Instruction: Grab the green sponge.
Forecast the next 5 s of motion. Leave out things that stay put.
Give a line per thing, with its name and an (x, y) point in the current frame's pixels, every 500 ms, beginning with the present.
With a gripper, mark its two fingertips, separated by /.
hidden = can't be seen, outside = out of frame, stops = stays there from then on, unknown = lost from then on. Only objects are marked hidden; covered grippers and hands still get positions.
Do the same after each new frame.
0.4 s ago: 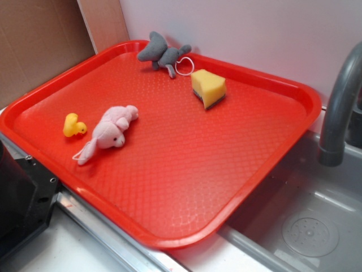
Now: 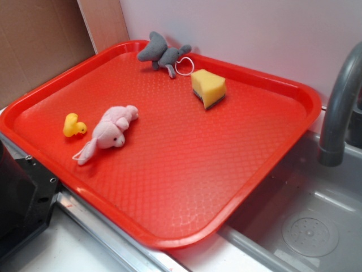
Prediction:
yellow sponge with green scouring pad: (208, 88) (208, 88) (208, 88) (208, 88) (201, 93) (187, 104) (192, 110) (192, 110) (192, 110) (191, 109) (143, 34)
robot's right gripper: outside outside (84, 2)/outside (169, 42)/(212, 41) (194, 85)/(234, 84) (179, 96)/(201, 95) (159, 29)/(170, 29) (177, 56)/(203, 56) (185, 108)/(225, 111) (193, 118)/(217, 122) (145, 37)/(164, 43)

